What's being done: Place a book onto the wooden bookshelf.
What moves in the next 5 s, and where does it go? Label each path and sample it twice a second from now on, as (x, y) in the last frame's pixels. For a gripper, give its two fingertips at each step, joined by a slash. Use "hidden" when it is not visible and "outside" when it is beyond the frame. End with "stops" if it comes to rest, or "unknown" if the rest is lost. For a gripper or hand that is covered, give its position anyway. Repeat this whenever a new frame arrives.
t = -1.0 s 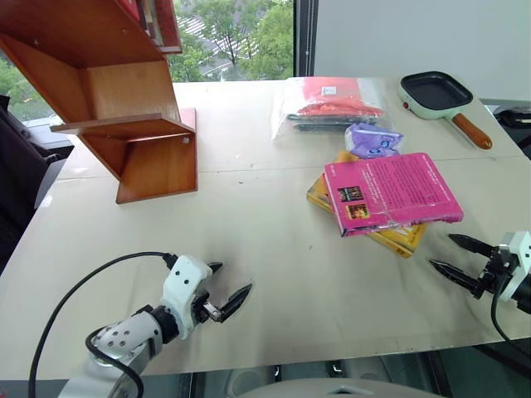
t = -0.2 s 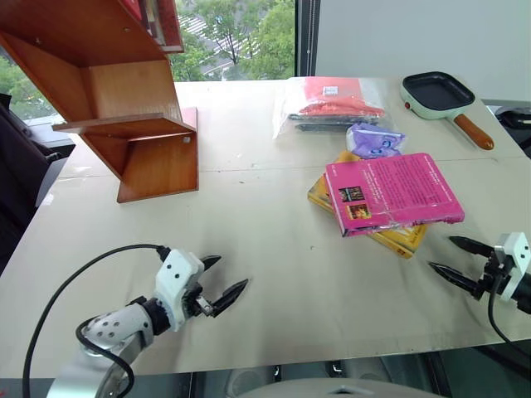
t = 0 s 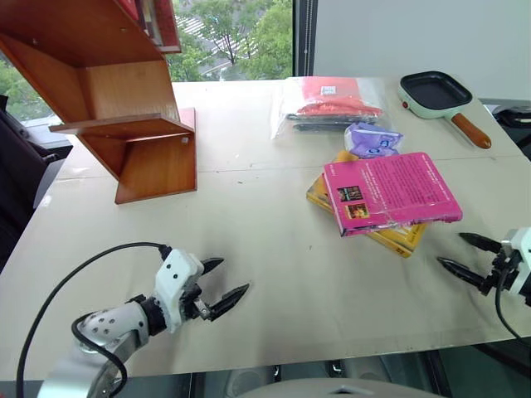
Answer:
pink book: (390, 193) (384, 192) (376, 194) (358, 201) (358, 202) (362, 204) (362, 204) (354, 196) (262, 145) (288, 61) (228, 20)
left gripper: (225, 259)/(250, 284) (218, 227)/(236, 265) (216, 212)/(230, 254) (215, 192)/(233, 231) (249, 216)/(268, 250) (306, 228)/(309, 223) (330, 213)/(339, 197) (323, 206)/(328, 194) (239, 175)/(245, 163) (261, 80)/(276, 81) (183, 35)/(195, 41)
right gripper: (458, 234)/(436, 257) (474, 185)/(468, 189) (436, 199)/(432, 203) (416, 222)/(412, 226) (432, 228)/(429, 232) (465, 227)/(448, 258) (468, 226)/(447, 260) (462, 224)/(443, 259) (436, 202)/(422, 234) (425, 171)/(413, 204) (394, 143)/(391, 172)

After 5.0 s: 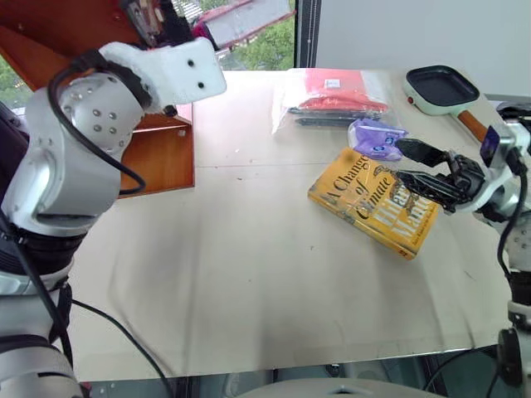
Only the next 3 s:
pink book: (228, 20) (168, 45) (127, 83) (114, 91) (122, 90) (127, 95) (134, 99)
left gripper: (183, 35)/(195, 41) (124, 58)/(133, 64) (85, 90)/(93, 97) (75, 97)/(86, 108) (87, 88)/(104, 114) (84, 81)/(108, 113) (112, 57)/(158, 95)
right gripper: (394, 143)/(391, 172) (362, 128)/(365, 155) (343, 116)/(347, 141) (341, 115)/(343, 141) (346, 112)/(343, 137) (352, 115)/(349, 139) (358, 119)/(356, 143)

